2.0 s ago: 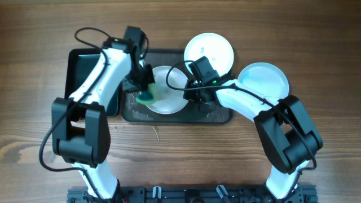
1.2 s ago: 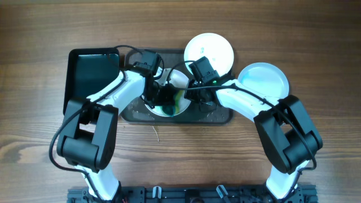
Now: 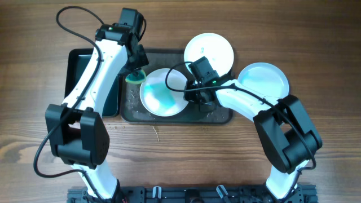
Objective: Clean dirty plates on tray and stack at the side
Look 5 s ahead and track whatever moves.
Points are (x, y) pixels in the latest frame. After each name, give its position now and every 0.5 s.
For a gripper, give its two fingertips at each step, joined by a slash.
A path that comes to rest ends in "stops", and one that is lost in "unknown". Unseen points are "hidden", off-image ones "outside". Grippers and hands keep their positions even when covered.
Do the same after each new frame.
green and yellow sponge: (135, 74) (138, 77) (140, 76) (140, 74) (141, 71) (141, 69) stops
white plate: (164, 92) (169, 98) (192, 92) (195, 72) (194, 80) (235, 75) (258, 91) (262, 89) stops
white plate: (210, 56) (210, 56) (210, 56) (210, 56) (210, 56) (210, 56) (210, 56) (210, 56) (209, 57) (206, 61) (193, 71)
robot's left gripper: (134, 68)/(134, 68) (137, 71)/(137, 71) (139, 70)/(139, 69) (139, 68)/(139, 68) (140, 66)/(140, 66) (140, 63)/(140, 63) stops
robot's right gripper: (188, 96)/(189, 97) (193, 102)/(193, 102) (217, 91)/(217, 91) (212, 72)/(212, 72) (217, 83)/(217, 83) (259, 82)/(260, 82) (282, 105)/(284, 107) (273, 66)/(286, 74) (235, 48)/(244, 49) (229, 51)/(229, 51) (211, 76)/(211, 76)

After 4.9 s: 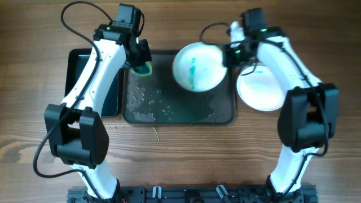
green and yellow sponge: (142, 67) (151, 71) (157, 99) (169, 89) (168, 91) (164, 91) (164, 84) (142, 74) (141, 71) stops
white plate: (200, 67) (167, 86) (168, 89) (171, 82) (170, 90) (168, 93) (167, 95) (181, 91) (198, 78) (209, 69) (239, 73)
robot's left gripper: (141, 60)/(141, 60) (149, 68)/(149, 68) (158, 95)/(158, 95) (170, 84)/(170, 84) (172, 90)/(172, 90) (157, 87)/(157, 87) (174, 91)/(174, 91) (135, 66)/(135, 66) (142, 68)/(142, 68) stops
robot's right gripper: (223, 63)/(223, 63) (191, 88)/(191, 88) (190, 88)/(191, 88) (194, 87)/(194, 87) (193, 95)/(193, 95) (191, 96)/(191, 96) (191, 98)/(191, 98) (205, 94)/(206, 94) (221, 77)/(221, 77) (223, 70)/(223, 70) (266, 81)/(266, 81)

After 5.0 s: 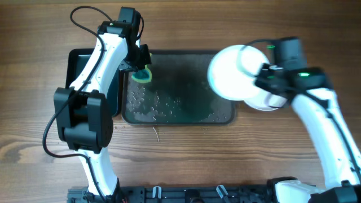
green and yellow sponge: (142, 71) (142, 71) (115, 73) (101, 86) stops
white plate: (239, 73) (258, 82) (263, 84) stops
robot's left gripper: (142, 68)/(142, 68) (142, 68)/(142, 68) (121, 67)/(121, 67) (96, 78)/(96, 78) (78, 77)/(106, 71) (70, 65)/(100, 58) (70, 65)/(100, 58) (70, 65)/(100, 58) (70, 65)/(100, 58) (70, 65)/(100, 58) (71, 59)/(103, 54)
robot's right gripper: (266, 81)/(266, 81) (285, 99)/(285, 99) (278, 75)/(293, 86) (254, 74)/(272, 80) (255, 78)/(282, 85) (273, 107)/(305, 112) (281, 85)/(318, 84) (263, 103)/(295, 97) (253, 106)/(282, 101) stops

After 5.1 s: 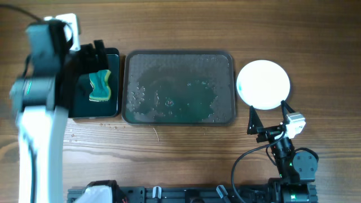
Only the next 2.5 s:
robot's left gripper: (65, 51)/(101, 47) (79, 88)/(114, 89) (92, 103)/(123, 105) (96, 107)/(126, 109) stops

